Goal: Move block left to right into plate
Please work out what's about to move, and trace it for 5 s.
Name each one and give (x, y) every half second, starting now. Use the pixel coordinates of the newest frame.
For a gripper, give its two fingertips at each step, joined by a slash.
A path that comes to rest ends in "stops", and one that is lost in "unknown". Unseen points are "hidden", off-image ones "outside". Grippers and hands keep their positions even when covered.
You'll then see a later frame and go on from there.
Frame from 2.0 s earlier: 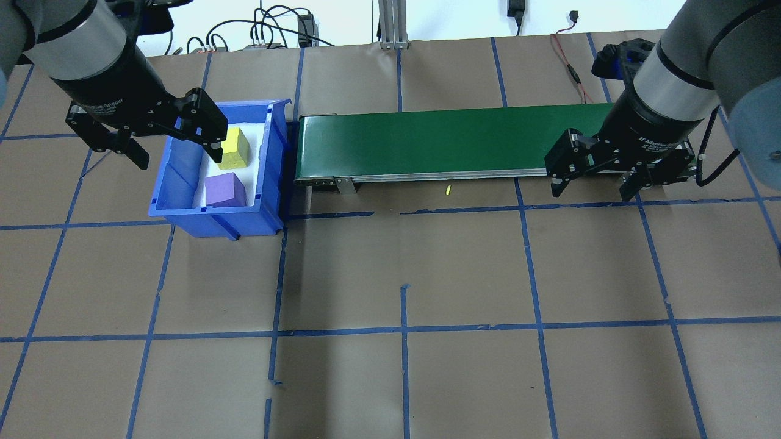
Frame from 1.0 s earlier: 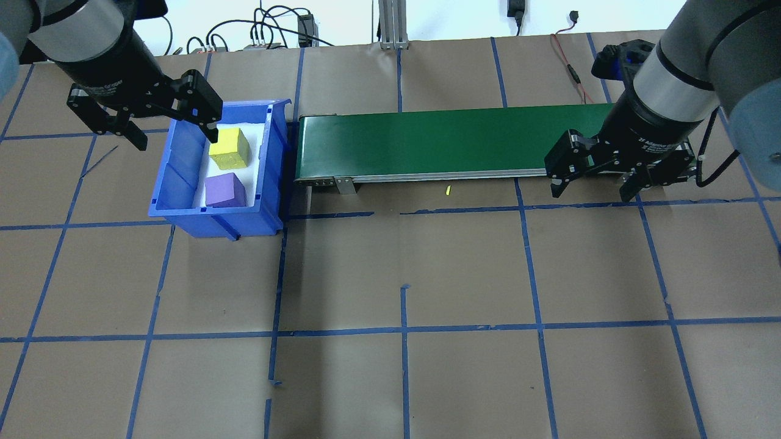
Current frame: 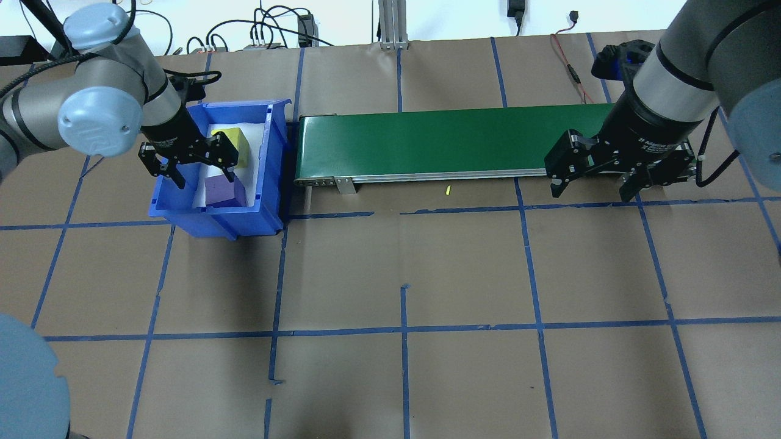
purple block: (225, 191) (224, 191) (216, 176) (211, 139) (253, 106) (312, 122) (329, 141) (347, 140) (364, 138) (381, 138) (397, 138)
left gripper: (182, 187)/(232, 180) (195, 198)/(237, 193) (197, 177)/(230, 174) (190, 135)/(226, 134) (232, 101)/(266, 101) (294, 117)/(327, 118) (301, 136)/(339, 135) (262, 115)/(311, 112) (223, 120)/(274, 116) (206, 139)/(253, 136) (207, 149)/(252, 146)
right gripper: (555, 195)/(625, 200) (555, 195)/(625, 200) (555, 195)/(625, 200) (555, 195)/(625, 200) (555, 195)/(625, 200) (545, 187)/(611, 192) (508, 143)/(564, 153) (471, 117)/(518, 130) (452, 108)/(495, 121) (445, 110)/(486, 124) (444, 114)/(485, 129)

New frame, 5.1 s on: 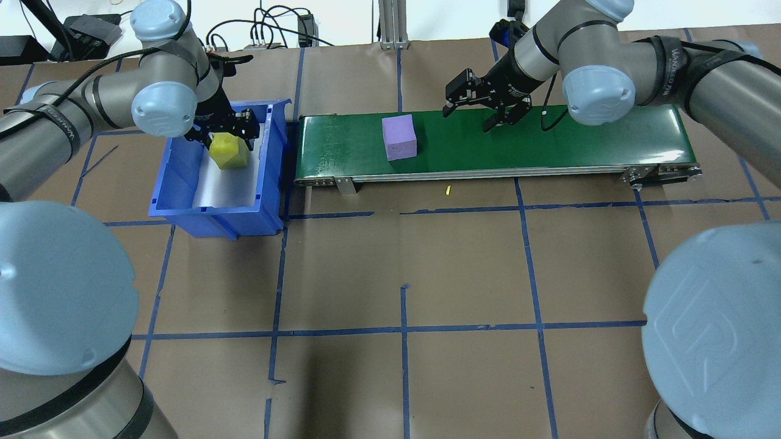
purple block: (399, 138) (417, 137) (434, 137) (450, 136) (464, 136) (484, 131) (540, 105) (683, 125) hidden hidden hidden
yellow block: (229, 148) (227, 140) (222, 117) (250, 116) (288, 123) (320, 132) (324, 134) (332, 135) (345, 134) (361, 134) (377, 133)
left gripper: (207, 150)/(251, 148) (210, 140)/(243, 140) (202, 114)/(239, 118) (229, 110)/(266, 116) (268, 117)/(304, 124) (302, 126)/(336, 132) (305, 128)/(340, 134) (297, 125)/(343, 128) (270, 118)/(328, 117) (204, 129)/(272, 125) (138, 151)/(214, 146)
right gripper: (444, 115)/(484, 129) (444, 116)/(484, 131) (444, 119)/(484, 134) (444, 120)/(484, 136) (447, 129)/(485, 142) (465, 137)/(501, 144) (522, 117)/(556, 109) (668, 138)/(696, 132) outside outside outside

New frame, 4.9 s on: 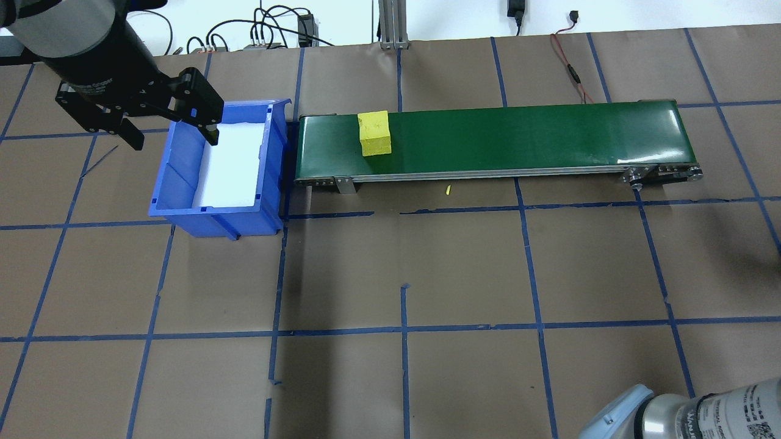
yellow block: (375, 133) (390, 133) (407, 132) (423, 131) (440, 130) (458, 130) (475, 129) (492, 129) (510, 129) (551, 123) (653, 116)
left gripper: (138, 148)/(215, 143) (134, 163)/(210, 157) (129, 165)/(205, 159) stops
right gripper: outside outside (621, 140)/(670, 132) (542, 98)/(587, 106) (501, 80)/(541, 98) (492, 92)/(531, 111) (486, 104)/(525, 124) (486, 111)/(526, 130) (492, 123)/(531, 138) (531, 132)/(568, 131) (638, 134)/(668, 115)

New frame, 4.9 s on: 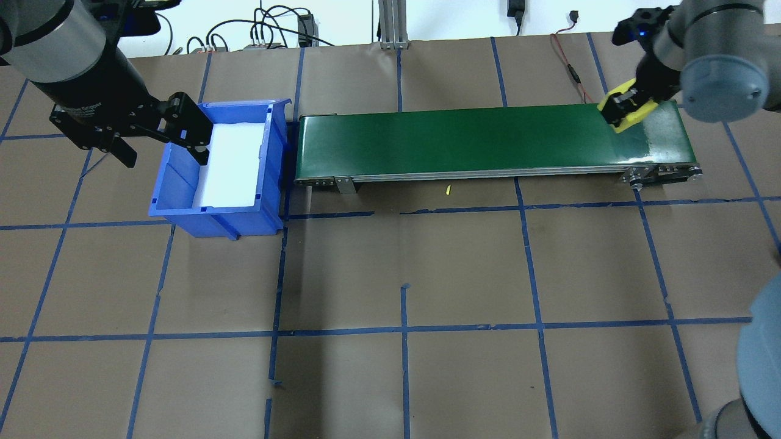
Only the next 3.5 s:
yellow block: (630, 105) (771, 173) hidden hidden hidden hidden hidden hidden
right gripper: (611, 123)/(646, 104) (769, 189)/(780, 171) outside outside outside (730, 206)/(771, 199) (641, 178)/(696, 175) (576, 151)/(645, 154)

